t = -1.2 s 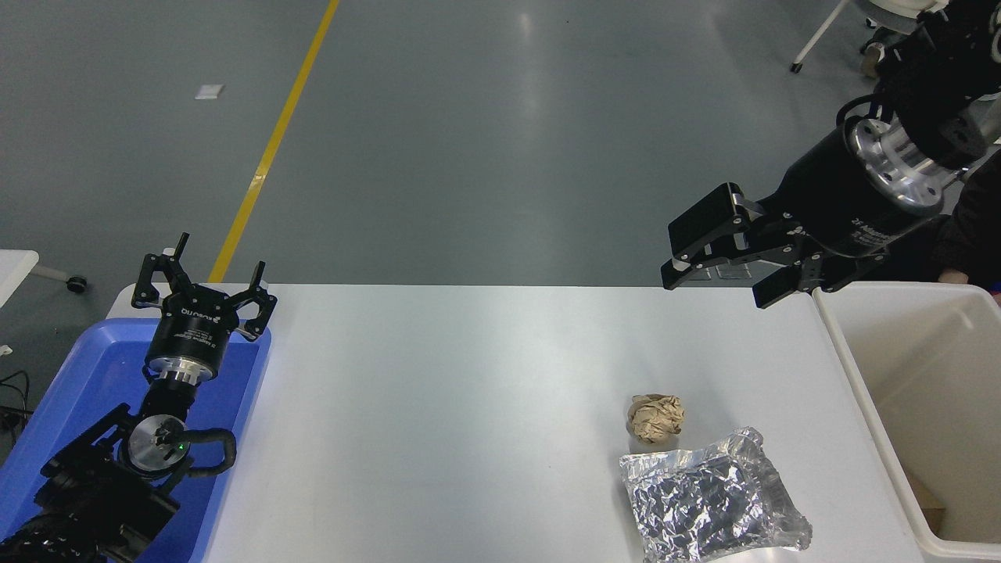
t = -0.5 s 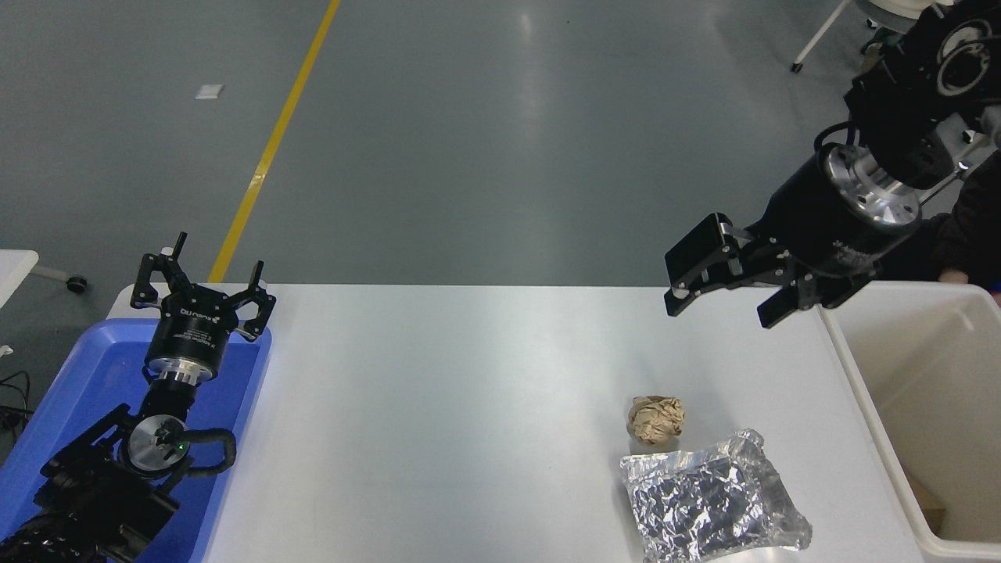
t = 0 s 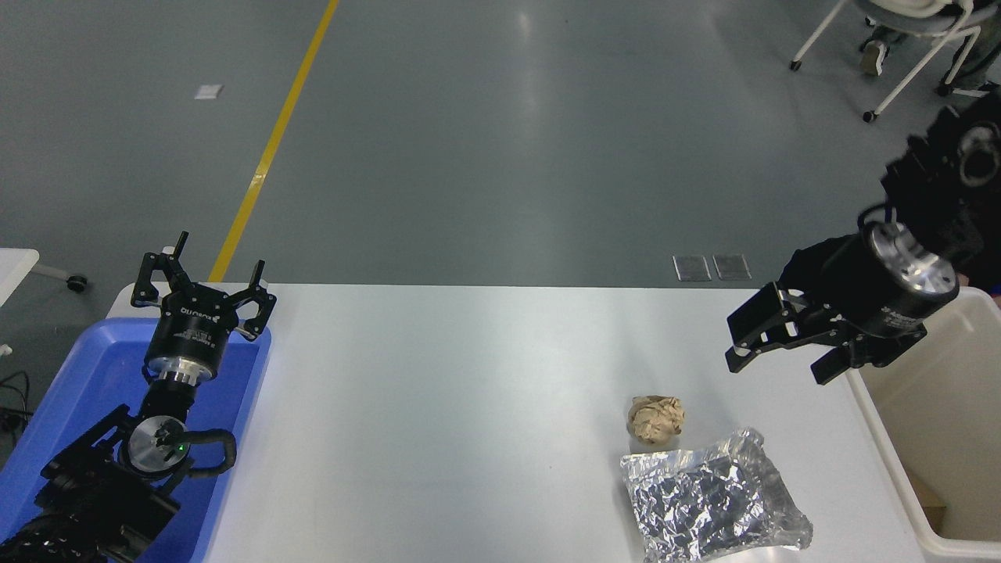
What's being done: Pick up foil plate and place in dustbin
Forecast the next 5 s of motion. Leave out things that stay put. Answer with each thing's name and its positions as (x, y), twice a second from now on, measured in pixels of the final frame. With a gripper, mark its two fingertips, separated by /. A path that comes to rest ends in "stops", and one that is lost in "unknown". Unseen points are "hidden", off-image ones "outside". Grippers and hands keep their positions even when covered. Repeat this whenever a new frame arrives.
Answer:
crumpled silver foil plate: (713, 499) (713, 499) (713, 499) (713, 499) (742, 474) (787, 425) (833, 358) (870, 309) (950, 265) (988, 288) (994, 346)
crumpled brown paper ball: (657, 418) (657, 418) (657, 418) (657, 418) (664, 410) (672, 404) stops
robot's right gripper: (743, 370)/(824, 379) (763, 463)/(831, 476) (755, 493)/(818, 500) (777, 488)/(777, 488) (796, 471)/(796, 471) (866, 423)/(866, 423) (917, 333)/(917, 333) (953, 304)/(953, 304) outside outside outside

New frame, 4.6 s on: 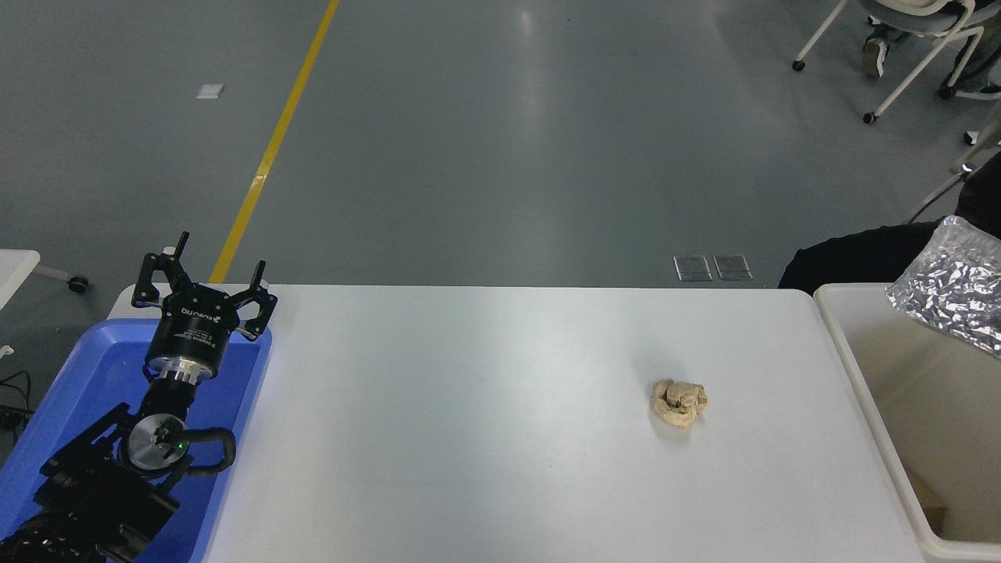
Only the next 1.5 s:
crumpled silver foil plate: (992, 297) (994, 360) (929, 466) hidden
robot's right gripper: outside outside outside (967, 326)/outside

